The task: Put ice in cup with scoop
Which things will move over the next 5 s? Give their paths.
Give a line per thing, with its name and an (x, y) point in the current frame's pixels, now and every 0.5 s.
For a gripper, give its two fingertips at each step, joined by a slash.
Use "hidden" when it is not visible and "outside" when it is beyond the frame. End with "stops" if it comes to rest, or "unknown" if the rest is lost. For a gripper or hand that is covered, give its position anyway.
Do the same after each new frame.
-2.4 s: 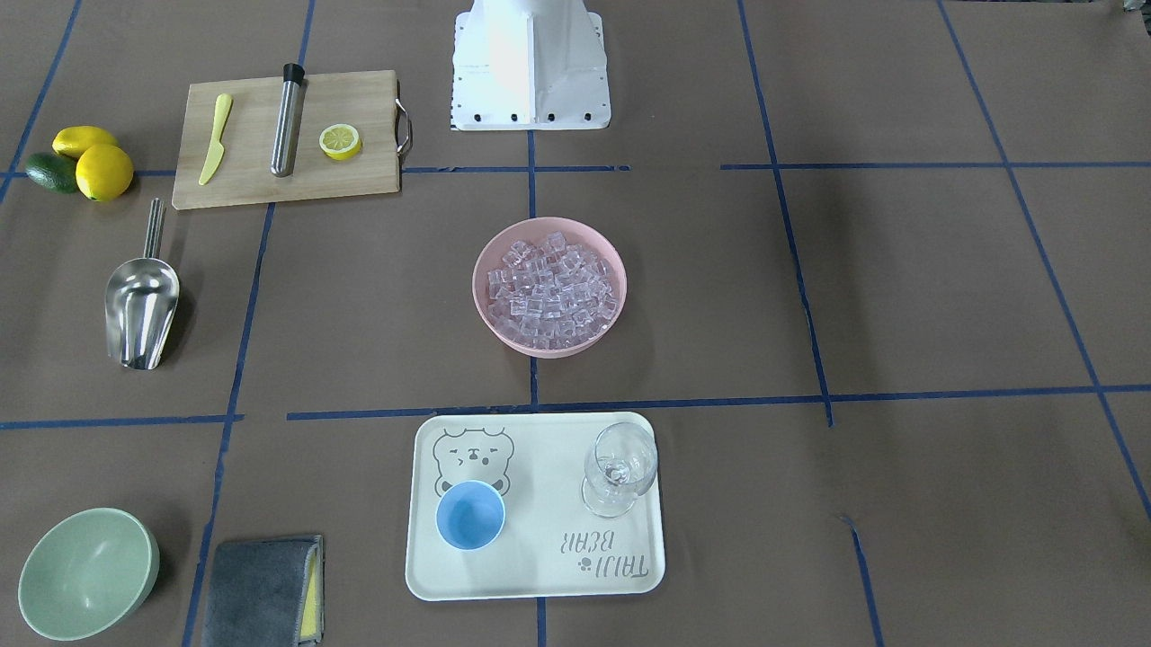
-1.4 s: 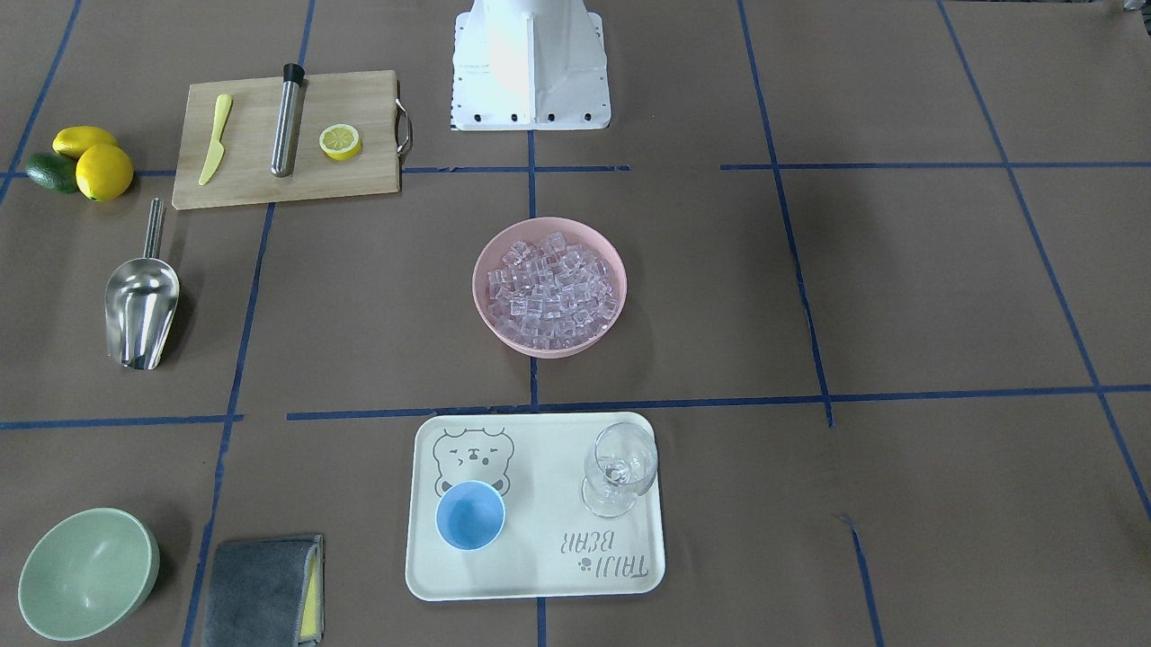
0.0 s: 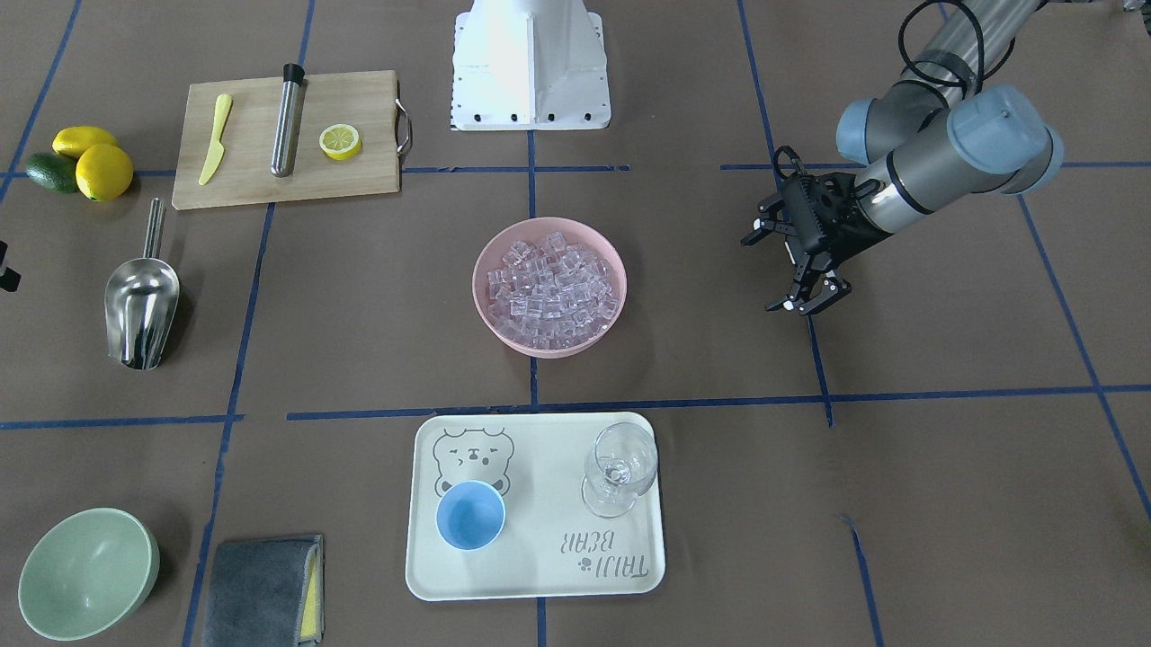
metal scoop: (144, 298) (144, 298) (144, 298) (144, 298) (144, 298) (145, 298) (128, 299) (108, 303) (118, 311) (128, 319) (199, 296)
robot's left gripper: (772, 307)/(749, 248) (754, 303)/(735, 243) (744, 302)/(725, 242) stops
robot's right gripper: (11, 286)/outside (108, 260)/(40, 265) (169, 246)/(106, 247) (192, 244)/(131, 245) (189, 246)/(145, 247) (178, 247)/(163, 247) (161, 248)/(145, 250) (121, 255)/(103, 261) (122, 263)/(103, 269) (99, 274)/(79, 284) (131, 258)/(115, 270)

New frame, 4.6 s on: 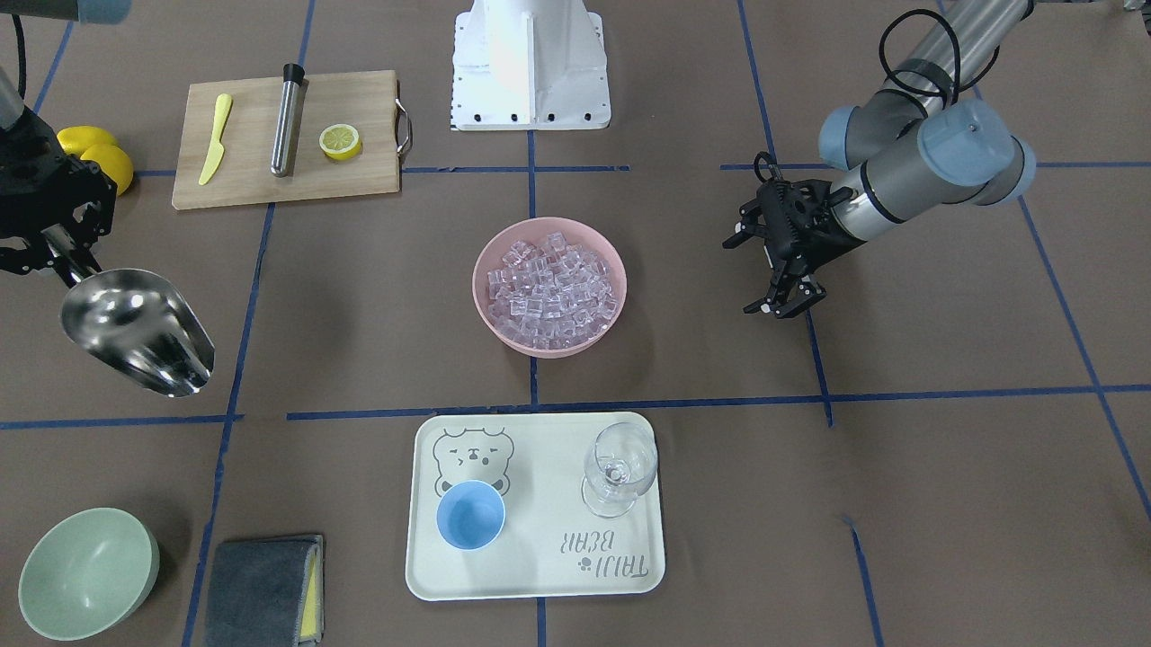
metal scoop: (129, 320) (208, 293) (287, 265) (355, 244) (388, 244) (410, 241) (432, 238) (448, 237) (454, 241) (463, 243) (467, 249)
robot's left gripper: (748, 309)/(729, 250) (748, 309)/(729, 250) (727, 309)/(711, 250) (700, 311)/(686, 252) (674, 320)/(660, 262) (661, 320)/(646, 263) (654, 317)/(640, 260) (655, 318)/(640, 262) (658, 324)/(645, 268) (655, 323)/(641, 267) (641, 318)/(630, 262)
robot's right gripper: (96, 275)/(77, 285) (144, 253)/(129, 266) (226, 230)/(214, 243) (283, 207)/(273, 220) (311, 209)/(303, 222) (341, 203)/(336, 217) (376, 198)/(373, 213) (382, 204)/(380, 219) (395, 208)/(394, 223) (407, 210)/(406, 224) (412, 216)/(411, 231)

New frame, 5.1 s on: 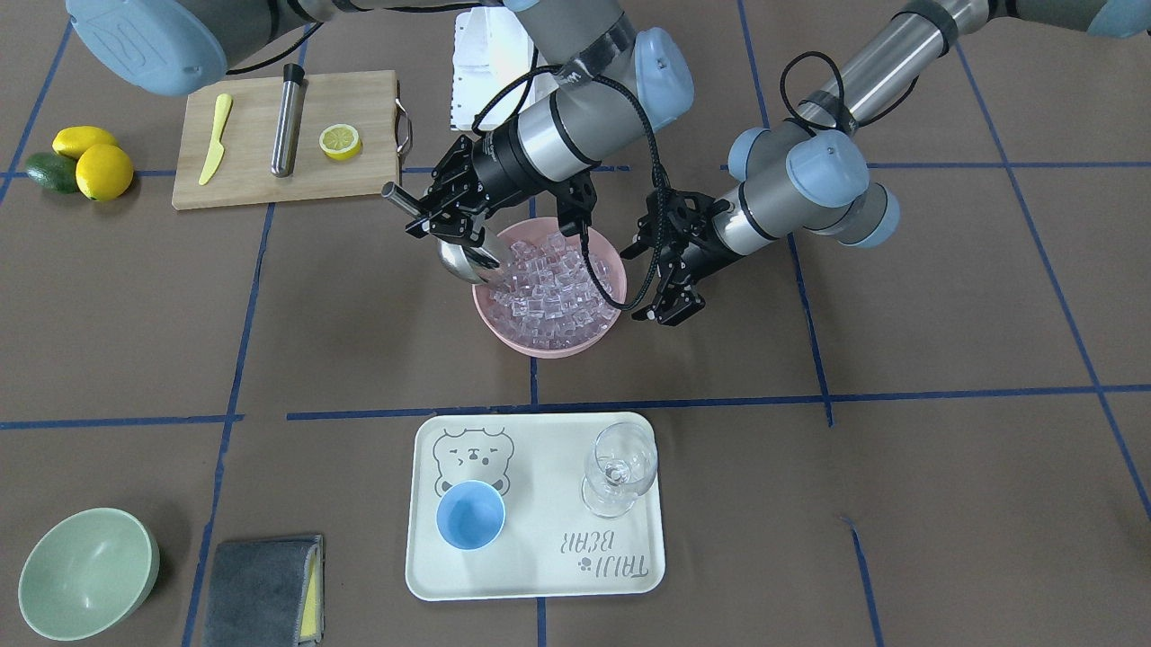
metal scoop: (468, 250) (483, 258) (498, 266) (495, 271) (492, 276) (488, 279) (482, 280) (482, 279) (482, 277) (477, 282) (441, 325)
pink bowl of ice: (549, 288) (549, 288) (548, 288) (542, 288) (537, 289) (530, 289) (522, 288) (532, 288) (543, 289) stops
clear ice cubes: (532, 284) (534, 284) (536, 284) (532, 284) (528, 284) (521, 283) (510, 281) (508, 279) (508, 278) (501, 284) (463, 334)
robot's left gripper: (638, 317)/(627, 261) (629, 311)/(619, 256) (629, 311)/(620, 256) (630, 312)/(620, 256) (631, 313)/(621, 257) (630, 313)/(620, 257) (629, 313)/(620, 257) (629, 313)/(620, 257) (633, 315)/(622, 259) (660, 321)/(646, 265) (726, 338)/(698, 281)
robot's right gripper: (412, 218)/(411, 232) (425, 226)/(425, 240) (438, 244)/(438, 257) (444, 264)/(444, 277) (429, 278)/(429, 290) (427, 285)/(427, 297) (422, 286)/(421, 298) (421, 282)/(420, 294) (420, 278)/(417, 291) (401, 272)/(397, 286) (354, 289)/(345, 304)

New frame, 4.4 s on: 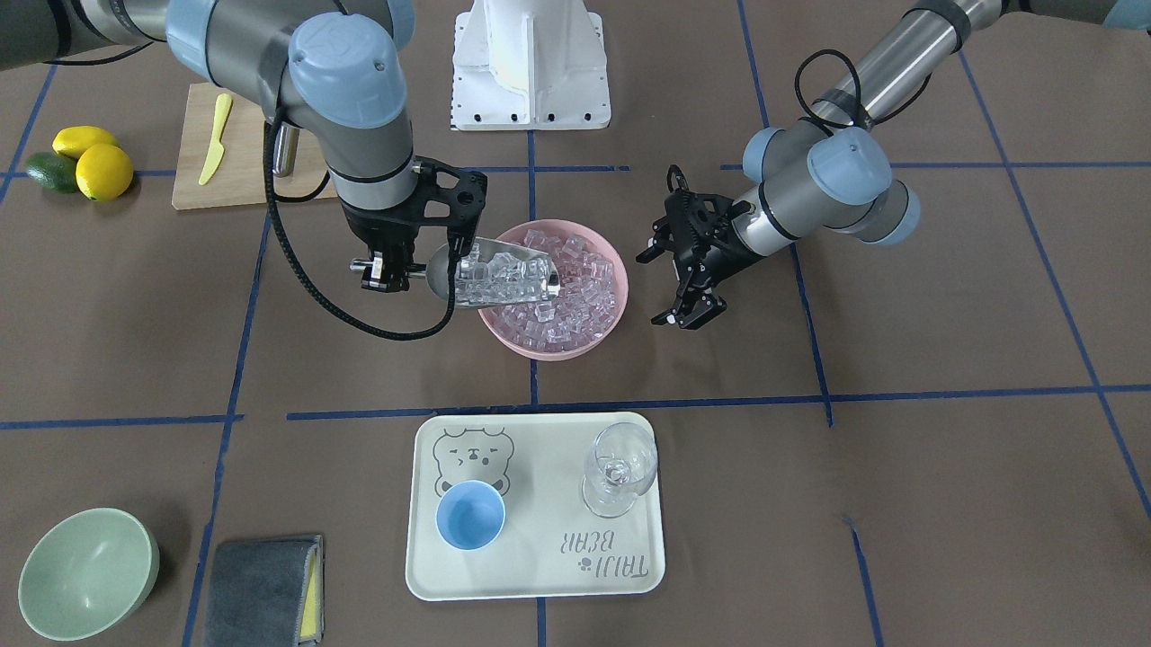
metal scoop: (482, 275) (447, 319) (412, 362) (388, 399) (401, 414) (414, 428) (425, 441) (430, 446) (427, 450) (402, 454) (378, 457)
clear ice cubes: (507, 277) (469, 326) (430, 376) (404, 418) (417, 438) (430, 458) (442, 476) (447, 483) (451, 492) (450, 505) (450, 518)
robot's left gripper: (654, 320)/(640, 264) (712, 334)/(686, 277) (837, 371)/(788, 318) (1010, 396)/(934, 351) (1096, 363)/(1009, 329) (1109, 352)/(1021, 319) stops
robot's right gripper: (406, 273)/(402, 287) (360, 285)/(351, 300) (336, 317)/(323, 329) (340, 351)/(324, 361) (339, 374)/(322, 383) (369, 363)/(352, 371) (401, 334)/(384, 340) (416, 334)/(399, 340) (404, 340)/(386, 346) (365, 356)/(348, 365) (331, 366)/(314, 377)

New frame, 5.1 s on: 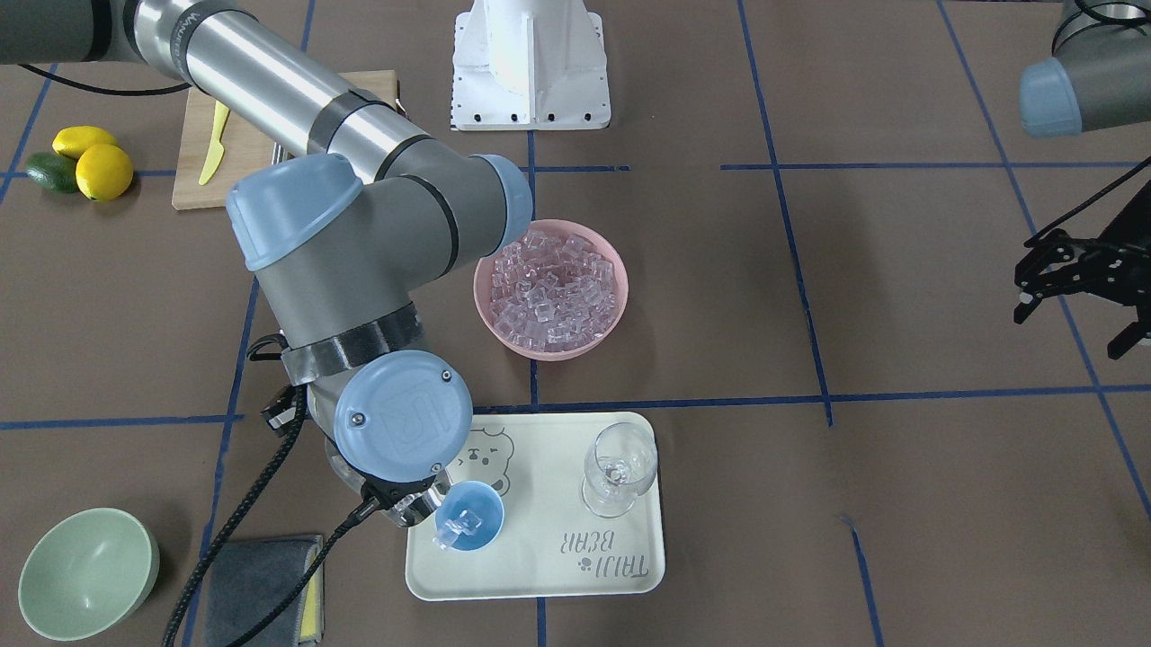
metal scoop: (372, 458) (375, 450) (379, 443) (381, 436) (379, 431) (356, 423) (282, 408) (209, 390) (135, 364) (61, 339) (78, 313)
clear ice cubes: (450, 521) (456, 517) (463, 513) (468, 512) (471, 516) stops
robot's left gripper: (1108, 351)/(1021, 319) (1108, 352)/(1022, 319) (1107, 353)/(1021, 320) (1107, 353)/(1020, 321) (1108, 352)/(1021, 320) (1109, 352)/(1022, 320) (1121, 342)/(1035, 315) outside/(1097, 285) outside/(1139, 250) outside outside
robot's right gripper: (329, 365)/(312, 377) (331, 357)/(315, 368) (334, 346)/(318, 358) (333, 341)/(317, 352) (334, 340)/(317, 351) (332, 333)/(315, 345) (285, 319)/(265, 326) (201, 288)/(180, 293) (130, 254)/(110, 258) (92, 267)/(73, 270) (110, 249)/(94, 250)

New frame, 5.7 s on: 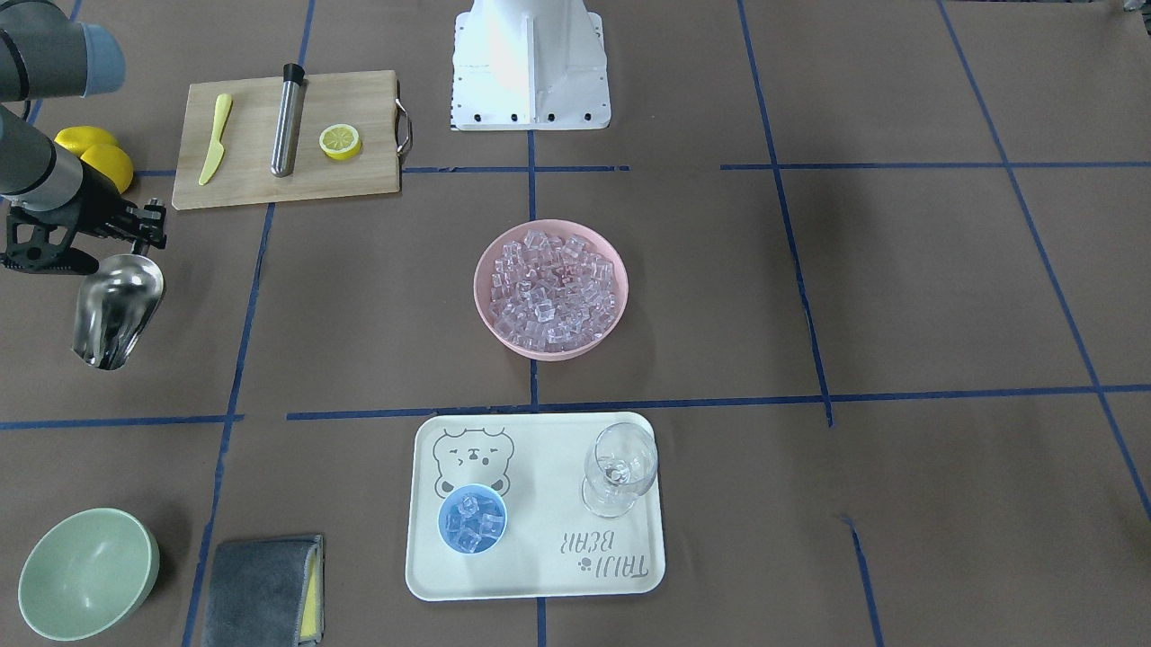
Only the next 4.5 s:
metal scoop: (121, 298) (137, 299) (148, 301) stops
robot's right gripper: (169, 242)/(154, 242) (179, 242)/(165, 242) (197, 241)/(158, 240) (180, 259)/(115, 258) (41, 268)/outside outside outside outside outside outside

